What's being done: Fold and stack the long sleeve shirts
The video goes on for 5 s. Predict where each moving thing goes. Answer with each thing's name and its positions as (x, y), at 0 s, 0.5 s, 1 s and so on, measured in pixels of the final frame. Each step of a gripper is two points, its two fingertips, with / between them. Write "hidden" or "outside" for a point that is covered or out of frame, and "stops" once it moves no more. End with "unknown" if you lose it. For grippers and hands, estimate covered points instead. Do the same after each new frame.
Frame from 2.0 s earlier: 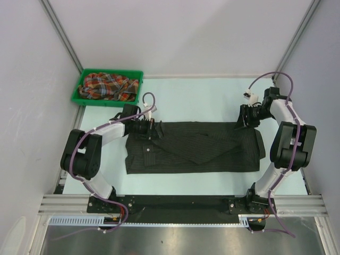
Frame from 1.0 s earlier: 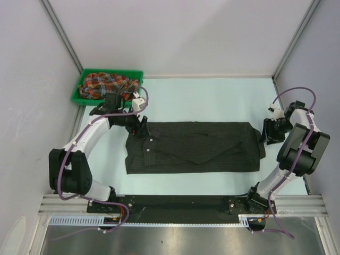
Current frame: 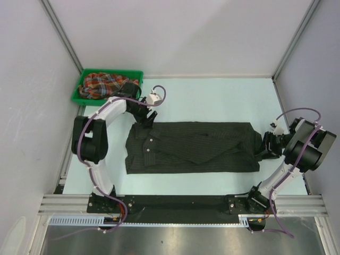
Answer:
dark pinstriped long sleeve shirt: (194, 147) (194, 147) (192, 144) (188, 139) (183, 135) (181, 133) (184, 133) (187, 134) (190, 133) stops
robot's left gripper: (147, 118)/(152, 128) (145, 118)/(150, 127) (141, 122)/(145, 128) (136, 124)/(141, 130) (138, 134)/(143, 139) (141, 142)/(142, 143) (143, 150)/(144, 151) (150, 159)/(151, 160) (163, 166)/(165, 170) (160, 135)/(162, 154) (166, 170)/(160, 184)
robot's right gripper: (255, 155)/(260, 158) (256, 158)/(256, 158) (258, 139)/(258, 139) (241, 105)/(241, 105) (222, 90)/(229, 88) (232, 98)/(239, 99) (217, 117)/(220, 119) (219, 111)/(219, 111) (217, 103)/(217, 103) (227, 91)/(239, 86) (220, 172)/(218, 159)

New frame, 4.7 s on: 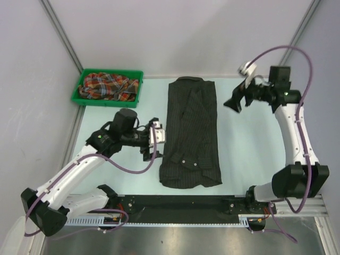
dark pinstriped long sleeve shirt: (192, 133) (192, 133) (192, 133) (190, 138) (189, 136) (190, 124) (190, 118) (190, 119) (190, 122) stops
robot's left gripper: (164, 135)/(165, 155) (164, 175)/(158, 187) (171, 170)/(166, 180) (169, 183)/(169, 183) (168, 178)/(168, 178) (172, 136)/(172, 136) (171, 123)/(171, 123) (169, 113)/(171, 118) (152, 112)/(159, 118) (161, 128)/(167, 133) (161, 125)/(168, 131)
robot's right gripper: (223, 104)/(233, 91) (224, 182)/(220, 170) (218, 182)/(214, 173) (215, 179)/(215, 179) (218, 175)/(218, 175) (212, 128)/(212, 128) (209, 122)/(209, 122) (212, 120)/(215, 109) (214, 124)/(216, 122) (198, 131)/(202, 130) (198, 132)/(198, 132)

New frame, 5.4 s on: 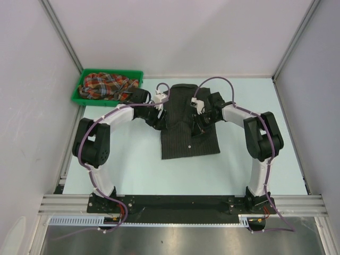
robot's left gripper: (160, 124)/(167, 129) (158, 122)/(166, 127) (158, 125)/(166, 130) (164, 130)/(166, 131) (168, 124)/(168, 124) (170, 123)/(170, 123) (170, 121)/(170, 121) (171, 117)/(171, 117) (160, 118)/(167, 122) (185, 146)/(189, 148) (176, 147)/(181, 143)
robot's right gripper: (192, 135)/(193, 135) (190, 120)/(193, 120) (205, 113)/(214, 112) (206, 126)/(207, 126) (211, 122)/(211, 122) (211, 117)/(214, 116) (212, 119)/(212, 119) (215, 115)/(215, 115) (216, 115)/(223, 115) (190, 140)/(196, 142) (203, 137)/(205, 145)

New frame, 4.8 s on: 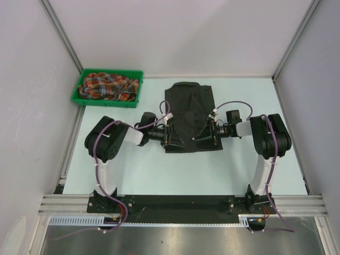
dark pinstriped long sleeve shirt: (193, 117) (193, 117) (193, 117) (193, 117) (193, 117) (193, 117) (193, 117) (193, 117) (192, 119) (190, 130) (188, 142)
robot's left gripper: (180, 148)/(185, 145) (167, 144)/(172, 140) (174, 124)/(179, 121) (161, 116)/(169, 118) (168, 131)/(172, 143) (169, 135)/(172, 147) (169, 137)/(173, 149) (184, 145)/(184, 156) (186, 145)/(186, 148) (184, 157)/(184, 157) (181, 175)/(181, 175)
robot's right gripper: (196, 140)/(199, 146) (215, 133)/(218, 142) (201, 118)/(205, 123) (203, 118)/(205, 121) (198, 131)/(198, 131) (196, 123)/(196, 123) (191, 118)/(192, 118) (193, 118)/(194, 119) (187, 117)/(188, 118) (182, 126)/(184, 127) (180, 148)/(181, 148)

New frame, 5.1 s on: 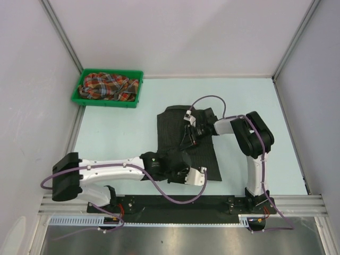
dark pinstriped long sleeve shirt: (188, 144) (189, 154) (187, 152) (186, 150) (186, 150) (186, 150) (186, 150) (186, 149) (185, 144) (184, 140) (185, 138)
robot's left gripper: (182, 175)/(182, 175) (182, 172)/(182, 172) (176, 155)/(176, 155) (169, 124)/(171, 132) (158, 144)/(163, 149) (159, 147)/(163, 150) (158, 148)/(162, 151) (159, 150)/(159, 150) (156, 128)/(156, 128) (157, 129)/(157, 129) (159, 120)/(159, 120)
robot's right gripper: (179, 149)/(180, 149) (181, 170)/(183, 170) (187, 137)/(191, 137) (210, 124)/(215, 125) (207, 143)/(212, 141) (207, 145)/(212, 142) (208, 144)/(212, 142) (211, 143)/(211, 143) (208, 121)/(208, 121) (205, 123)/(205, 123) (208, 115)/(208, 115)

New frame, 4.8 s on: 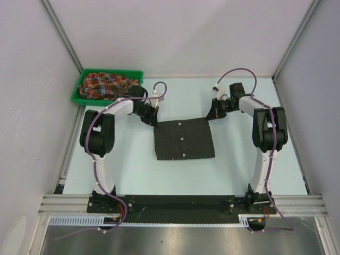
robot's left gripper: (157, 126)/(157, 126) (160, 121)/(160, 121) (148, 120)/(158, 123) (178, 150)/(183, 151) (159, 149)/(166, 145) (176, 133)/(182, 134) (159, 137)/(167, 134) (171, 121)/(179, 120) (155, 123)/(163, 121) (115, 113)/(128, 112) (113, 120)/(127, 117)
robot's right gripper: (206, 120)/(206, 120) (209, 119)/(209, 119) (214, 111)/(223, 112) (185, 145)/(190, 151) (200, 138)/(203, 146) (190, 122)/(194, 127) (206, 114)/(210, 122) (192, 112)/(197, 119) (198, 104)/(206, 108) (160, 135)/(165, 129) (160, 158)/(162, 154)

